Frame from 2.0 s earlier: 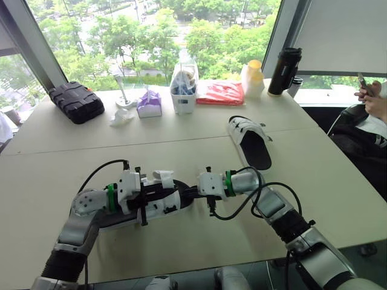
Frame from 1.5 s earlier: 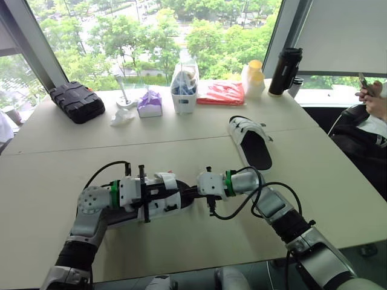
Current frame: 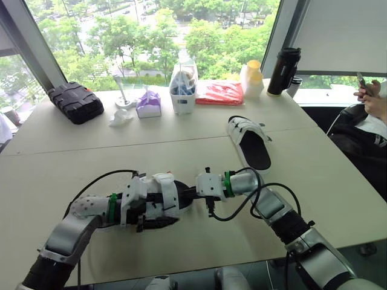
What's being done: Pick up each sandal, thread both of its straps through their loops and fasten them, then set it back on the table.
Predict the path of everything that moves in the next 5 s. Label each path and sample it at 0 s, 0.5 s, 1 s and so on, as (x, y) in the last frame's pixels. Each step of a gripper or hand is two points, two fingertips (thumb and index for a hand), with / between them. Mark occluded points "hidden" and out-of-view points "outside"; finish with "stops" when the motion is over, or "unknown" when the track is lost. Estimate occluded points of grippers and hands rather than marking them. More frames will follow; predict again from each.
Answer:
white sandal with black sole: (144, 201) (144, 201) (144, 201) (144, 201) (144, 201) (143, 202) (139, 204) (140, 194) (142, 185) stops
left gripper: (167, 197)/(180, 219) (157, 202)/(168, 228) (153, 214)/(162, 244) (160, 220)/(171, 249) (170, 219)/(180, 238) (175, 231)/(178, 234) (167, 251)/(169, 254) (160, 199)/(162, 202) (163, 180)/(168, 185) (160, 156)/(164, 159) (141, 155)/(142, 158)

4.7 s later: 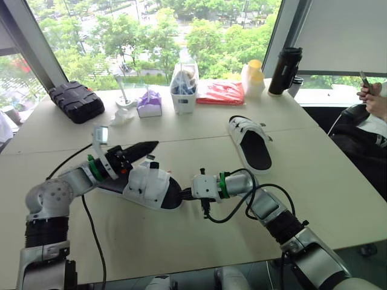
white sandal with black sole: (140, 186) (141, 186) (142, 187) (147, 196) (147, 214) stops
left gripper: (158, 141)/(159, 143) (129, 165)/(130, 167) (136, 178)/(137, 182) (148, 195)/(148, 199) (153, 212)/(154, 217) (149, 206)/(150, 211) (153, 194)/(158, 202) (157, 181)/(165, 192) (164, 179)/(172, 191) (169, 179)/(173, 185) (168, 173)/(171, 176)
right gripper: (178, 193)/(178, 196) (178, 192)/(178, 196) (176, 191)/(176, 195) (170, 188)/(170, 192) (174, 190)/(174, 194) (177, 193)/(177, 197) stops

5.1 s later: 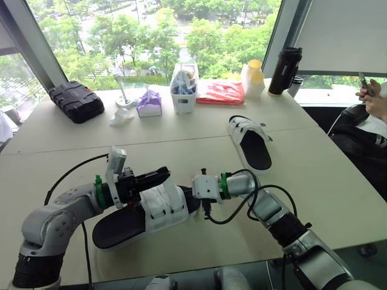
white sandal with black sole: (147, 214) (148, 216) (149, 216) (148, 217) (148, 217) (151, 215) (151, 215) (151, 215) (153, 214) (150, 195) (142, 165)
left gripper: (168, 171)/(171, 174) (167, 173)/(169, 176) (166, 176)/(167, 179) (157, 175)/(166, 183) (143, 171)/(154, 180) (132, 172)/(140, 192) (140, 180)/(144, 208) (156, 181)/(158, 209) (172, 182)/(171, 198) (168, 167)/(168, 175) (154, 140)/(155, 146)
right gripper: (176, 193)/(176, 197) (176, 193)/(176, 197) (176, 193)/(176, 197) (176, 193)/(176, 197) (177, 192)/(177, 196) (187, 184)/(187, 187) (201, 173)/(201, 176) (206, 167)/(206, 169) (207, 166)/(206, 168) (205, 167)/(205, 169) (202, 168)/(202, 171)
hand on the left: (368, 85)/(360, 89) (369, 84)/(362, 87) (369, 85)/(362, 88) (368, 84)/(361, 88) (367, 84)/(360, 89) (374, 86)/(367, 90) (375, 86)/(368, 90) (376, 86)/(369, 91) stops
hand on the right: (367, 96)/(365, 98) (368, 95)/(366, 97) (369, 96)/(366, 98) (367, 95)/(365, 98) (367, 96)/(365, 98) (373, 98)/(371, 100) (374, 98)/(372, 100) (375, 98)/(372, 100) (377, 98)/(375, 101) stops

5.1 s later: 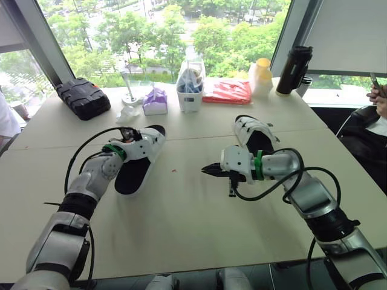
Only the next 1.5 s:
left gripper: (151, 134)/(153, 140) (141, 127)/(147, 134) (131, 131)/(150, 149) (121, 147)/(148, 173)

